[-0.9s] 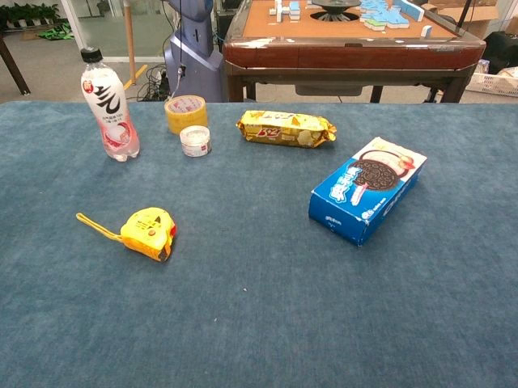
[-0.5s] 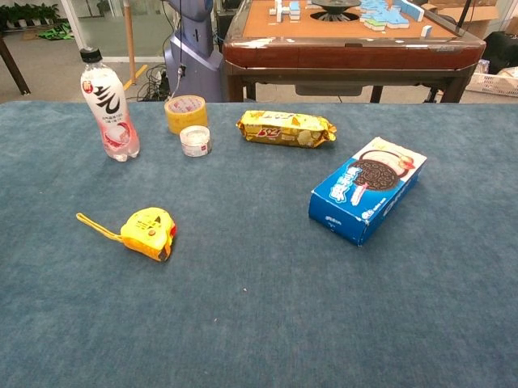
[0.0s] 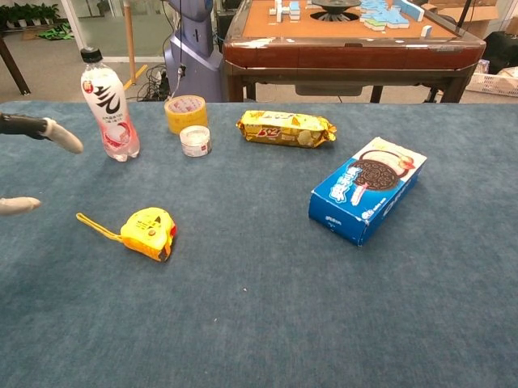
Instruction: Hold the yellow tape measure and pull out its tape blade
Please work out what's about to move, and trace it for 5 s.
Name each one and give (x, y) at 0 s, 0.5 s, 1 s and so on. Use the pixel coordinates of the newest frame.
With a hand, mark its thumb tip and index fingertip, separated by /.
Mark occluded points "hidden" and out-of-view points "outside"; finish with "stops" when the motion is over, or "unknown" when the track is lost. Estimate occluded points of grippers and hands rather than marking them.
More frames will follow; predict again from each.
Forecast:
yellow tape measure: (149, 233) (149, 233) (149, 233) (148, 233) (152, 233) (145, 210) (145, 156) (161, 103) (176, 77) (182, 70) (184, 72)
left robot hand: (38, 203)/(80, 150) (104, 227)/(150, 175) (123, 240)/(166, 193) (136, 248)/(172, 208) (146, 248)/(175, 213) (142, 222)/(165, 190) (142, 163)/(159, 134) (159, 103)/(167, 79) (176, 73)/(177, 53) (183, 65)/(182, 47) (185, 67)/(184, 50)
right robot hand: outside outside outside outside outside outside outside (321, 63)/(308, 0) (235, 59)/(224, 0) (210, 57)/(202, 0) (203, 59)/(199, 5)

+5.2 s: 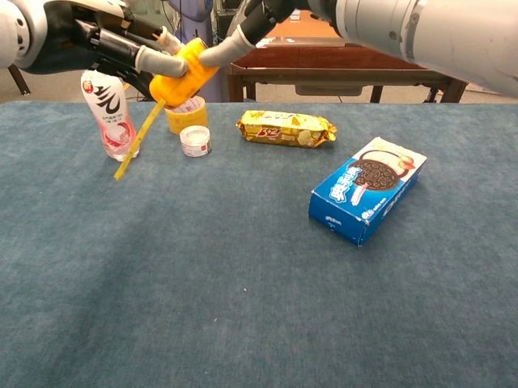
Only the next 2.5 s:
yellow tape measure: (184, 72) (179, 74) (173, 74) (167, 83) (149, 112) (134, 133)
left robot hand: (185, 68)/(184, 50) (178, 70)/(176, 53) (172, 70)/(170, 53) (166, 80)/(164, 62) (147, 109)/(149, 90) (132, 132)/(136, 110)
right robot hand: (202, 59)/(198, 12) (205, 34)/(206, 28) (207, 23)/(203, 10) (217, 9)/(217, 2) (231, 2)/(229, 0) outside

